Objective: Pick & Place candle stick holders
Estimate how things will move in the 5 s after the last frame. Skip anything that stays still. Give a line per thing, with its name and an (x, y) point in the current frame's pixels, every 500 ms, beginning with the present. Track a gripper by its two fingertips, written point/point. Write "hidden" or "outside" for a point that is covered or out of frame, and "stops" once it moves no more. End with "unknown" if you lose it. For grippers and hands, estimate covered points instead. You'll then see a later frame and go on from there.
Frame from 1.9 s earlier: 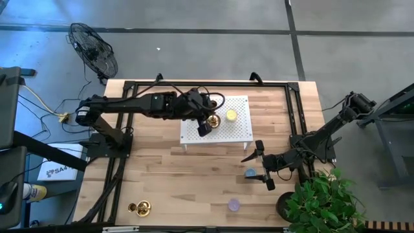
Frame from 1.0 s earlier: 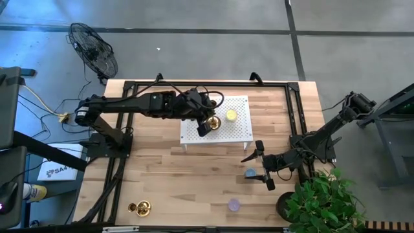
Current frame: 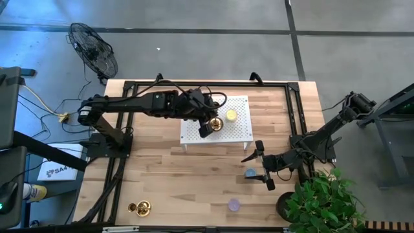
gold candlestick holder: (215, 117) (217, 124) (218, 129) (219, 130) (220, 128) stops
robot's left gripper: (217, 114)/(217, 115) (218, 117)/(218, 118) (218, 124)/(218, 125) (221, 125)/(221, 125) (220, 122)/(220, 122) (221, 123)/(221, 123) (219, 125)/(219, 127) (220, 124)/(220, 126) (219, 123)/(220, 125) (215, 122)/(215, 124) (209, 127)/(210, 130)

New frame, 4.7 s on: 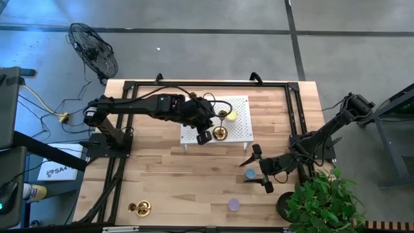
blue candle in glass: (250, 174) (250, 174) (250, 174) (250, 174) (250, 174) (250, 174) (250, 174) (249, 174) (249, 174) (247, 175) (242, 176)
robot's left gripper: (212, 123)/(213, 126) (206, 132)/(207, 134) (200, 155)/(200, 158) (195, 161)/(196, 164) (195, 161)/(196, 164) (195, 160)/(196, 163) (196, 160)/(197, 163) (196, 160)/(197, 163) (196, 161)/(197, 164) (201, 162)/(202, 165) (201, 161)/(201, 164)
robot's right gripper: (244, 181)/(240, 167) (244, 181)/(239, 167) (245, 182)/(241, 168) (251, 181)/(248, 168) (256, 178)/(254, 165) (255, 181)/(254, 168) (250, 179)/(249, 167) (247, 180)/(245, 168) (247, 180)/(246, 171) (241, 182)/(239, 172) (238, 182)/(236, 172)

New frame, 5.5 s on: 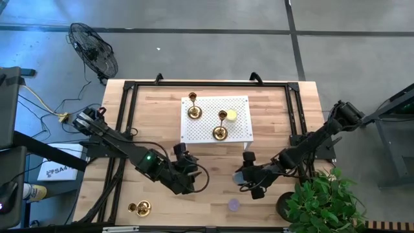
blue candle in glass: (238, 178) (234, 177) (231, 176) stops
robot's left gripper: (199, 159)/(201, 171) (201, 160)/(205, 176) (211, 165)/(214, 181) (219, 172)/(220, 189) (220, 167)/(222, 184) (221, 168)/(223, 184) (223, 169)/(225, 185) (225, 167)/(228, 183) (226, 169)/(227, 180) (226, 178)/(226, 178) (225, 178)/(226, 179)
robot's right gripper: (238, 184)/(236, 174) (231, 186)/(228, 175) (226, 182)/(223, 170) stops

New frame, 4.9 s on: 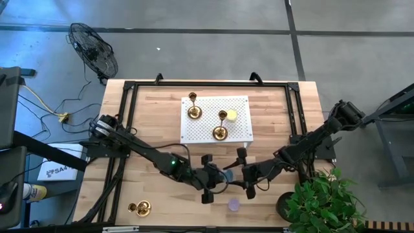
blue candle in glass: (228, 175) (228, 176) (227, 175) (227, 179) (227, 179) (227, 179) (227, 179) (227, 179) (228, 175) (226, 175) (217, 164)
robot's left gripper: (226, 177)/(226, 178) (225, 179)/(225, 180) (225, 175)/(226, 177) (225, 171)/(226, 184) (225, 174)/(226, 188) (226, 170)/(227, 184) (227, 171)/(228, 182) (227, 171)/(228, 182) (227, 170)/(228, 181) (226, 170)/(227, 182) (214, 160)/(217, 172)
robot's right gripper: (225, 182)/(223, 170) (226, 183)/(223, 171) (225, 182)/(223, 171) (226, 184)/(223, 172) (226, 184)/(223, 172) (226, 183)/(223, 172) (226, 184)/(223, 173) (226, 185)/(223, 173) (227, 186)/(224, 170) (234, 185)/(233, 169) (239, 182)/(239, 166)

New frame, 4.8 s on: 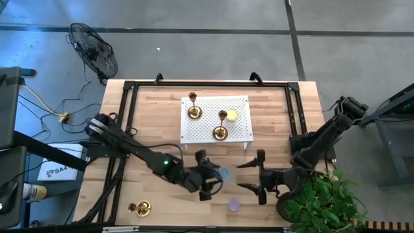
blue candle in glass: (223, 174) (208, 150) (198, 131) (191, 118) (188, 123) (189, 126) (190, 128) (193, 130) (195, 131) (194, 131) (197, 133)
robot's left gripper: (221, 168)/(222, 180) (203, 144)/(210, 154) (193, 114)/(202, 122) (185, 117)/(194, 124) (182, 123)/(191, 129) (183, 125)/(192, 131) (185, 126)/(194, 132) (189, 128)/(197, 133) (191, 130)/(199, 135) (190, 129)/(201, 137) (194, 131)/(205, 140)

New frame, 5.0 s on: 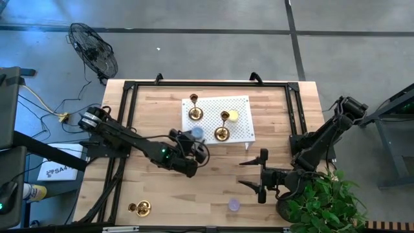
gold candlestick holder: (223, 127) (223, 127) (223, 127) (223, 127) (220, 131) (218, 135) stops
blue candle in glass: (197, 133) (198, 133) (198, 133) (198, 133) (195, 140) (193, 144) stops
white perforated shelf: (218, 121) (218, 121) (218, 121) (218, 121) (214, 125) (211, 129) stops
gold candlestick holder: (195, 107) (195, 107) (195, 107) (195, 107) (191, 114) (187, 119) stops
yellow candle in glass: (233, 116) (233, 116) (233, 116) (233, 116) (229, 119) (226, 122) stops
robot's left gripper: (194, 131)/(205, 140) (193, 130)/(204, 139) (193, 130)/(204, 139) (188, 135)/(199, 145) (181, 153)/(190, 166) (183, 152)/(191, 166) (176, 162)/(184, 176) (149, 179)/(160, 190) (125, 191)/(140, 199) (127, 198)/(141, 205) (127, 204)/(141, 211)

